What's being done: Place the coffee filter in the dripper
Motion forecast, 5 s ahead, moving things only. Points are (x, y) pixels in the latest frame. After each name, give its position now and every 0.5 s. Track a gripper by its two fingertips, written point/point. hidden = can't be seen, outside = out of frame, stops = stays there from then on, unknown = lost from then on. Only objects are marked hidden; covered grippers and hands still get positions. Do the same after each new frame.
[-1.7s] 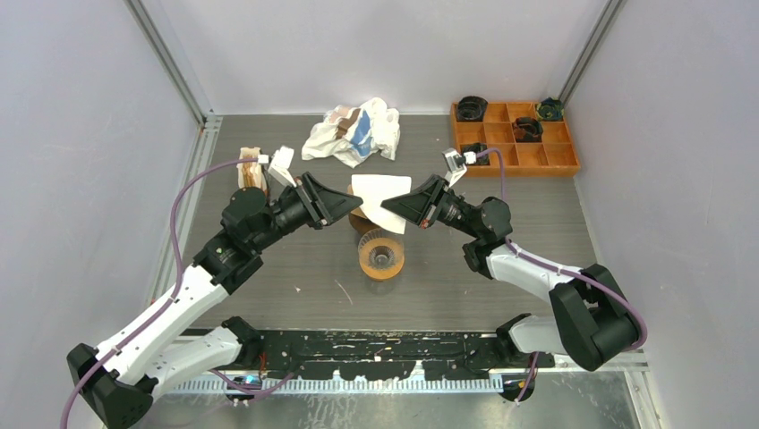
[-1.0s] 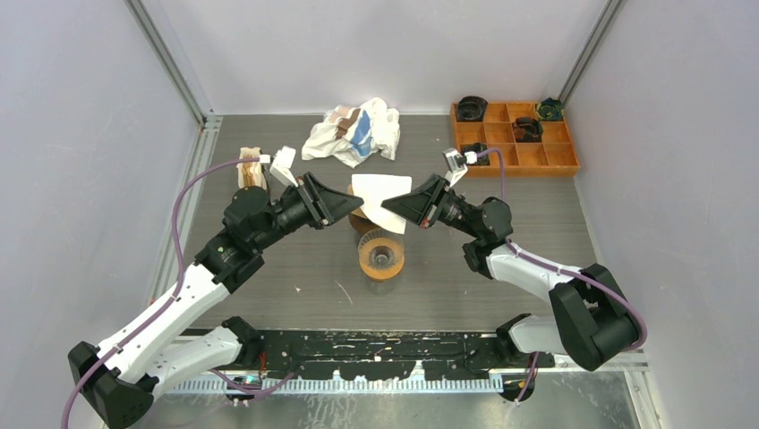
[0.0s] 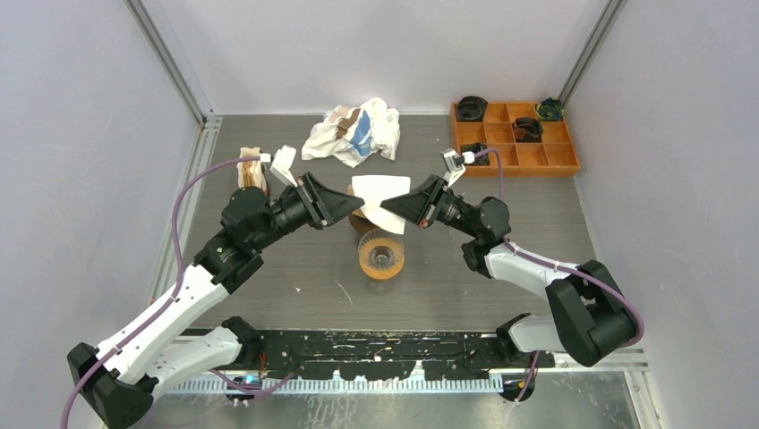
robot's right gripper: (382, 202)/(382, 202) (382, 202)/(382, 202) (382, 202)/(382, 202) (382, 202)/(382, 202) (382, 202)/(382, 202) (382, 202)/(382, 202) (382, 202)/(382, 202) (382, 203)/(382, 203) (387, 206)/(387, 202) (397, 204)/(406, 194) (372, 227)/(391, 206)

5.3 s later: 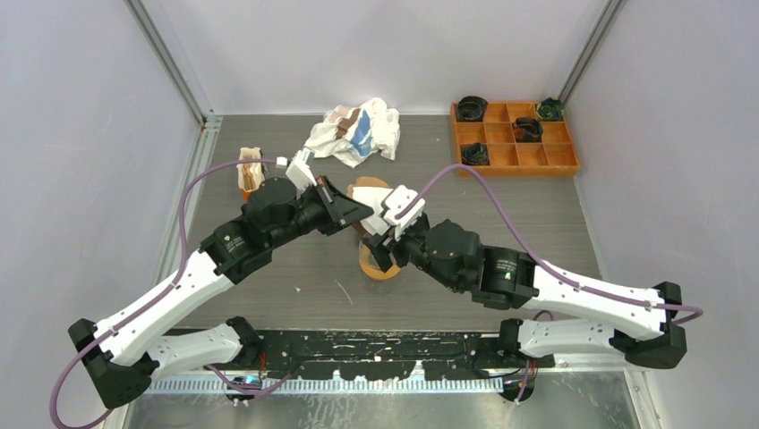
robot's right gripper: (364, 237)/(386, 214) (376, 222)/(393, 208) (373, 219)/(390, 206) (367, 223)/(388, 206) (379, 215)/(396, 204) (381, 214)/(399, 202) (377, 221)/(396, 206) (384, 210)/(391, 204) (387, 210)/(387, 210) stops

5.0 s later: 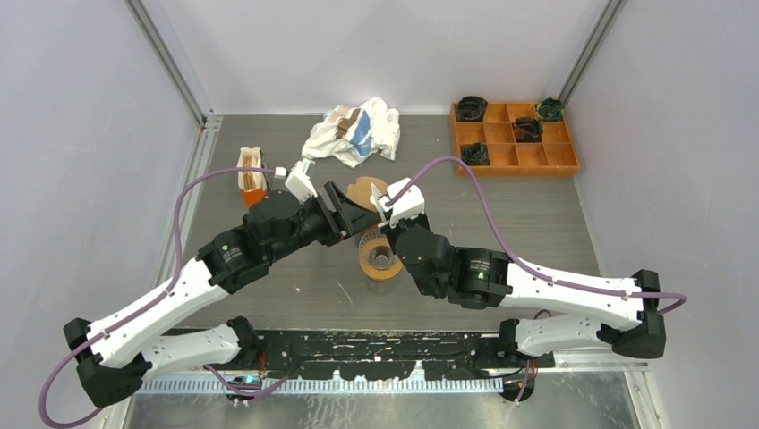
white paper coffee filter: (381, 206) (378, 210) (376, 217) (375, 225) (376, 232) (377, 238) (379, 243) stops
robot's left gripper: (364, 223)/(378, 215) (368, 223)/(383, 217) (370, 224)/(377, 222) (365, 231)/(366, 231) (368, 237)/(369, 237) (362, 248)/(363, 248) (358, 249)/(359, 249) (363, 247)/(371, 248) (355, 243)/(375, 241) (356, 238)/(376, 234) (367, 237)/(375, 237)
robot's right gripper: (392, 209)/(392, 209) (388, 212)/(389, 211) (386, 213)/(386, 213) (390, 218)/(390, 217) (386, 225)/(392, 223) (393, 224)/(395, 224) (391, 231)/(392, 230) (388, 235)/(389, 235) (383, 233)/(383, 233) stops

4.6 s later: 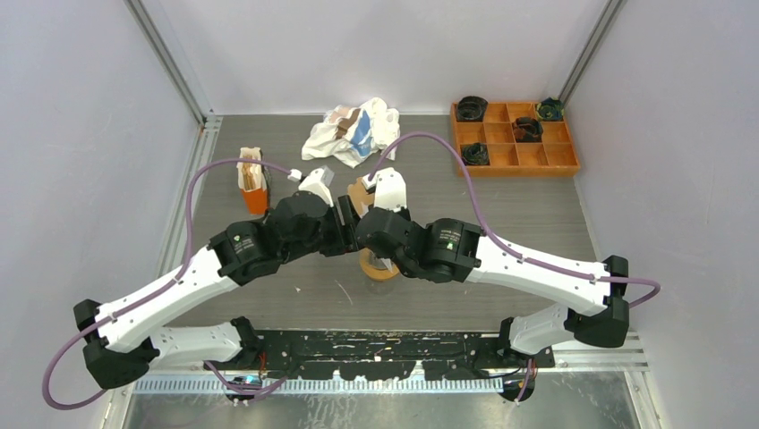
robot's left gripper: (358, 238)/(376, 235) (368, 237)/(372, 237) (361, 244)/(363, 245) (363, 247)/(365, 247) (362, 248)/(364, 249) (364, 247)/(365, 247) (355, 244)/(356, 245) (357, 245)/(359, 245) (351, 243)/(364, 246) (350, 243)/(367, 246) (347, 251)/(364, 254)
robot's right gripper: (379, 229)/(380, 229) (383, 228)/(384, 228) (396, 225)/(396, 225) (406, 228)/(407, 228) (400, 233)/(405, 231) (401, 237)/(405, 235) (402, 236)/(405, 235) (396, 239)/(404, 235) (393, 240)/(407, 234) (392, 245)/(406, 238) (389, 252)/(403, 245)

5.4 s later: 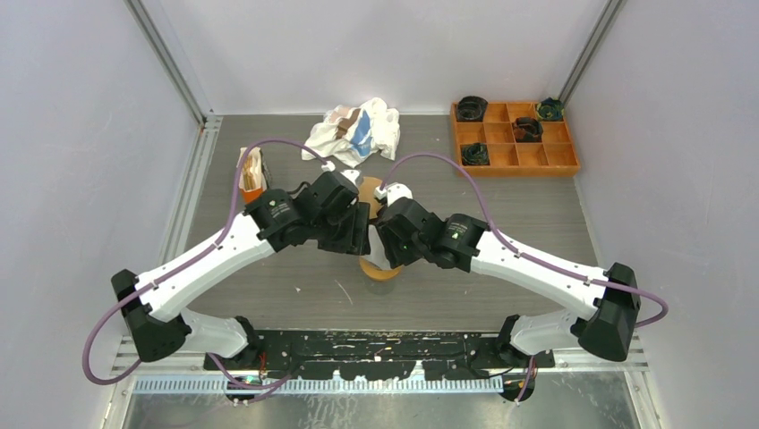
robot's left gripper: (348, 246)/(368, 249) (350, 242)/(371, 245) (347, 247)/(367, 250) (347, 248)/(367, 251) (345, 250)/(367, 253) (343, 248)/(367, 251) (342, 245)/(368, 248) (328, 226)/(359, 226) (271, 220)/(305, 210) (228, 240)/(264, 231) (226, 251)/(262, 243)
robot's right gripper: (388, 255)/(402, 248) (386, 255)/(402, 247) (389, 246)/(408, 237) (395, 247)/(414, 239) (394, 248)/(413, 239) (391, 247)/(413, 238) (390, 245)/(413, 235) (392, 233)/(419, 221) (435, 196)/(474, 191) (468, 209)/(509, 209) (486, 209)/(527, 212)

